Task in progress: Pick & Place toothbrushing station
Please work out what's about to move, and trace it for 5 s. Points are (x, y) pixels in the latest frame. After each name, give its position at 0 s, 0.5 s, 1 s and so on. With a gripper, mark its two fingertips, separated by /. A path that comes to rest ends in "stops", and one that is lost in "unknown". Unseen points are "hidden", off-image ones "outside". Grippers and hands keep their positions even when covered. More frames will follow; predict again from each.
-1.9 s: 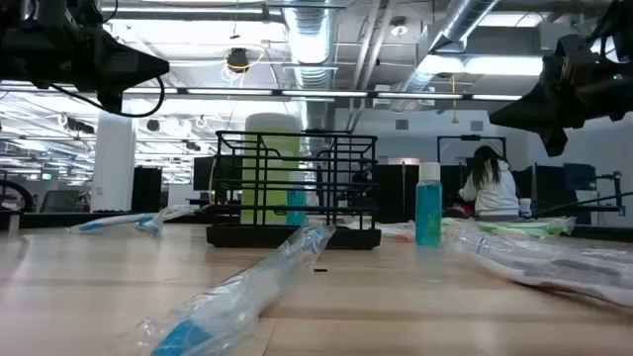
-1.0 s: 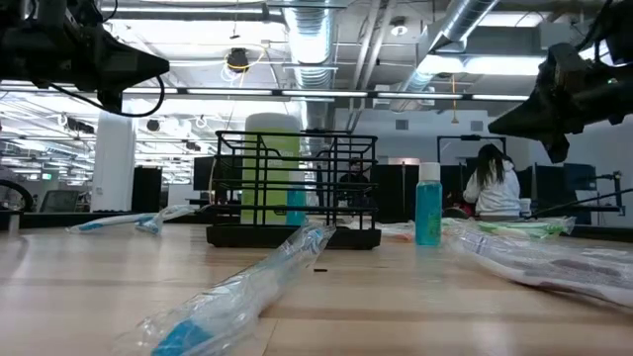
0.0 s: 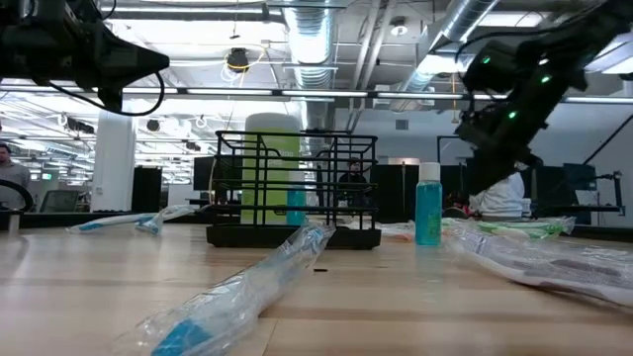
wrapped green toothbrush: (481, 227) (481, 227) (481, 227) (481, 227) (478, 226) (439, 182) (395, 114) (376, 90) (363, 75) (351, 61) (351, 79)
robot's right gripper: (469, 195)/(469, 195) (448, 209)/(455, 210) (450, 218)/(461, 217) (448, 223)/(454, 223) (447, 221)/(448, 221) (407, 170)/(407, 170) (371, 89)/(371, 89) (338, 47)/(338, 47) (324, 28)/(324, 28) (341, 30)/(341, 30) (325, 48)/(325, 48)

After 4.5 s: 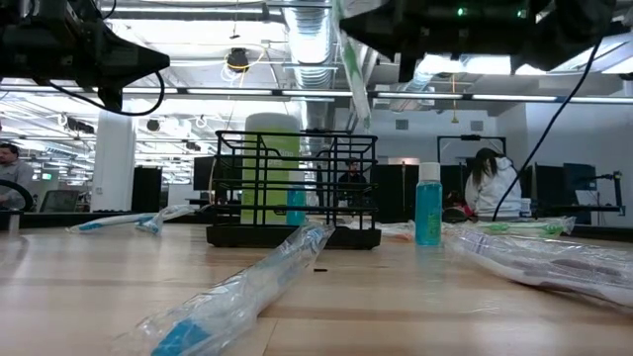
wrapped green toothbrush: (351, 61) (351, 79) (350, 96) (352, 108) (342, 123) (337, 136) (340, 147) (341, 153) stops
robot's right gripper: (341, 30)/(341, 30) (325, 48)/(325, 48) (325, 63)/(325, 63) (345, 66)/(345, 66) (331, 97)/(331, 97) (330, 96)/(331, 97) (329, 100)/(332, 106) (329, 100)/(338, 112) (371, 90)/(378, 98) (420, 150)/(428, 154) (433, 181)/(443, 184)

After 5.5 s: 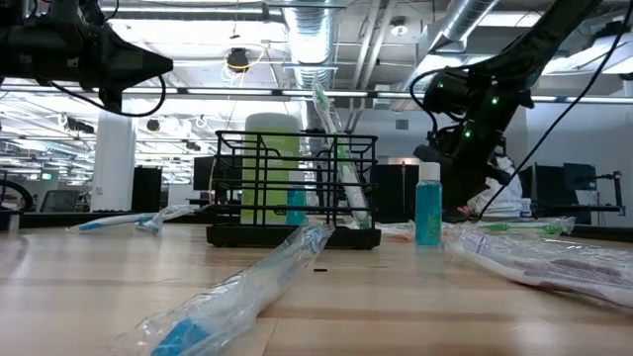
wrapped orange toothbrush: (463, 231) (463, 231) (463, 231) (463, 231) (463, 231) (463, 231) (456, 225) (424, 171) (386, 101) (373, 65) (354, 69)
robot's right gripper: (435, 209)/(447, 211) (436, 209)/(452, 213) (435, 209)/(449, 212) (432, 220)/(447, 223) (433, 226)/(447, 228) (442, 230)/(450, 230) (441, 228)/(441, 228) (402, 153)/(402, 153) (368, 72)/(368, 72) (363, 37)/(363, 37) (350, 54)/(350, 54)

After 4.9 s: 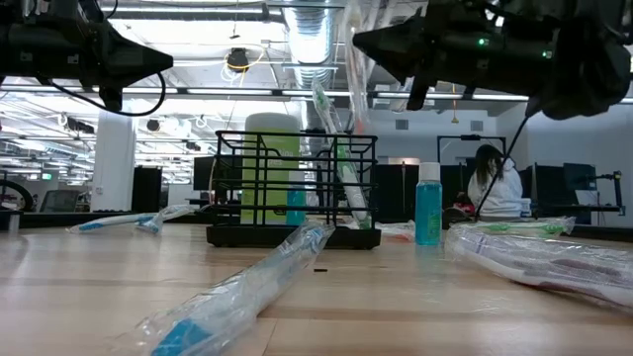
wrapped orange toothbrush: (356, 67) (348, 78) (350, 104) (349, 116) (341, 141) stops
robot's left gripper: (174, 62)/(174, 62) (174, 62)/(174, 62) (174, 62)/(174, 62) (174, 62)/(174, 62) (175, 63)/(175, 63) (176, 68)/(176, 68) (177, 70)/(177, 70) (180, 103)/(183, 98) (192, 150)/(197, 144) (186, 179)/(192, 175) (177, 202)/(185, 199)
robot's right gripper: (354, 44)/(354, 44) (345, 45)/(345, 45) (342, 60)/(342, 60) (343, 70)/(343, 70) (329, 102)/(329, 102) (329, 101)/(330, 103) (350, 73)/(352, 88) (358, 63)/(361, 75) (365, 66)/(369, 76) (365, 86)/(369, 94) (365, 88)/(370, 96)

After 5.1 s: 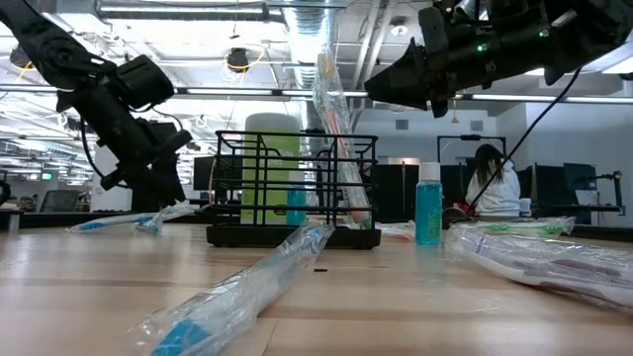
wrapped blue toothbrush: (133, 219) (129, 218) (125, 218) (122, 218) (159, 158) (195, 99) (229, 71) (244, 63) (254, 59) (262, 71) (259, 92)
robot's left gripper: (176, 203)/(184, 200) (174, 202)/(184, 199) (162, 215)/(173, 213) (167, 225)/(175, 223) (198, 174)/(198, 174) (231, 72)/(231, 71) (258, 26)/(258, 25) (269, 16)/(268, 15) (274, 15)/(274, 13) (288, 27)/(287, 26) (288, 32)/(288, 30)
robot's right gripper: (365, 88)/(370, 96) (365, 88)/(370, 96) (365, 97)/(370, 105) (366, 101)/(370, 108) (367, 108)/(372, 114) stops

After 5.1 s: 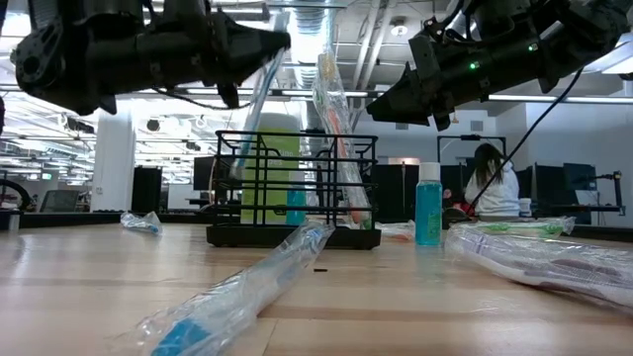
wrapped blue toothbrush: (258, 97) (257, 111) (256, 129) (256, 138) (255, 147) (254, 154) stops
robot's left gripper: (290, 43)/(290, 42) (289, 59)/(289, 57) (290, 80)/(291, 78) (290, 89)/(290, 88) (288, 103)/(290, 97) (281, 82)/(287, 69) (249, 77)/(258, 63) (231, 119)/(242, 105) (201, 163)/(216, 150) (195, 168)/(209, 158) (155, 180)/(172, 173)

